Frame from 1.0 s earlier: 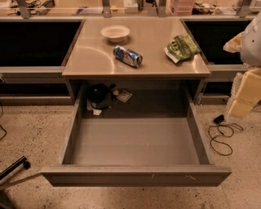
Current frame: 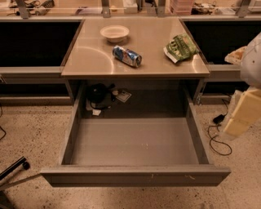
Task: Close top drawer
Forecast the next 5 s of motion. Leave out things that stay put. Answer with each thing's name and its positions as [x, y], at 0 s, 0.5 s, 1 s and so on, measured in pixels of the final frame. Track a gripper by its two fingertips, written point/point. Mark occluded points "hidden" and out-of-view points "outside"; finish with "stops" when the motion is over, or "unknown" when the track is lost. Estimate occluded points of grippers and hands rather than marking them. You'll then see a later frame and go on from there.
gray top drawer: [135, 134] [135, 134] [135, 134] [135, 134] [135, 134] [135, 134] [135, 134] [135, 131] [135, 124] [135, 124] [134, 113]
robot gripper with yellow fingers: [226, 59]/[223, 136] [223, 98]/[213, 175] [215, 123]/[206, 198] [208, 139]/[203, 207] [206, 154]/[203, 207] [189, 170]/[190, 207] [179, 178]/[181, 207] [170, 177]/[172, 207] [157, 167]/[160, 207] [157, 164]/[160, 207] [152, 147]/[155, 199]

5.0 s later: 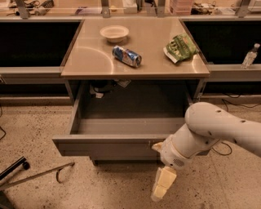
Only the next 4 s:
gray top drawer: [134, 113] [134, 112] [134, 110] [133, 103] [133, 98] [133, 94] [133, 90] [133, 88] [133, 85]
robot gripper with yellow fingers: [152, 147]/[155, 199] [152, 146]/[155, 196] [150, 141]/[154, 186] [149, 131]/[152, 175] [148, 122]/[151, 164] [148, 113]/[149, 154] [148, 104]/[148, 143] [150, 105]/[150, 141] [156, 100]/[153, 136]

